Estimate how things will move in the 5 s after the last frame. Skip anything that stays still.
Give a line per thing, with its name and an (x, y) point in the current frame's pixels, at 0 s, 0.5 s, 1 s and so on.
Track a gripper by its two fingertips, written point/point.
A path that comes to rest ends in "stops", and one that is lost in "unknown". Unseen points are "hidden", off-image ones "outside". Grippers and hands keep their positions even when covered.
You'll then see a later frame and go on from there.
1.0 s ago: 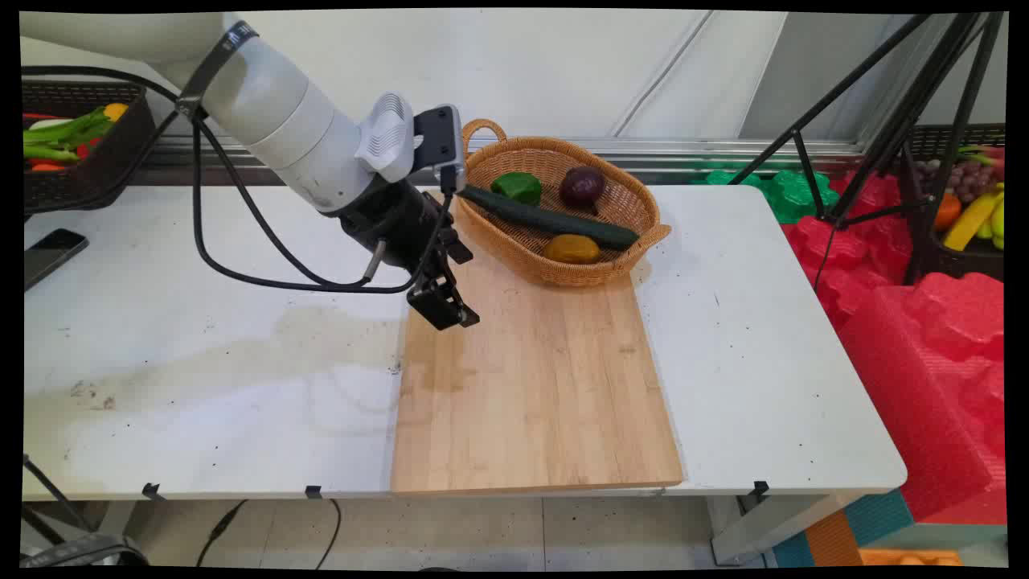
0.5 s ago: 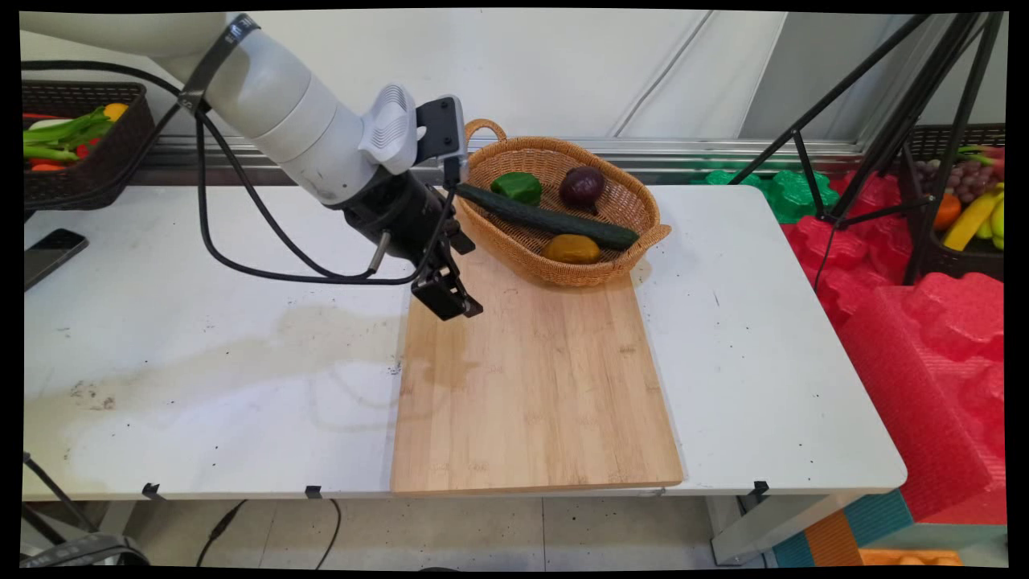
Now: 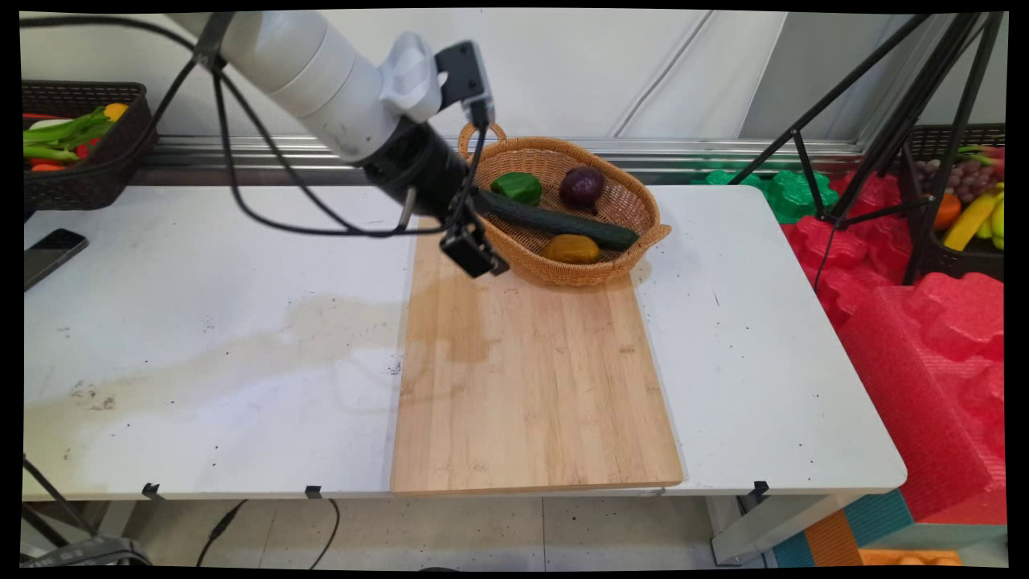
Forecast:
yellow-brown potato: (571, 249) (571, 249) (571, 249) (571, 249) (571, 250) (571, 250) (573, 246) (580, 237) (587, 227) (578, 267) (569, 331)
black robot gripper: (502, 269)/(490, 209) (529, 237)/(518, 182) (554, 242)/(543, 191) (572, 249)/(560, 200) (580, 260)/(571, 213) (580, 265)/(571, 223) (580, 262)/(575, 233) (587, 252)/(580, 223) (594, 241)/(586, 213) (581, 281)/(576, 251) (567, 347)/(566, 315)

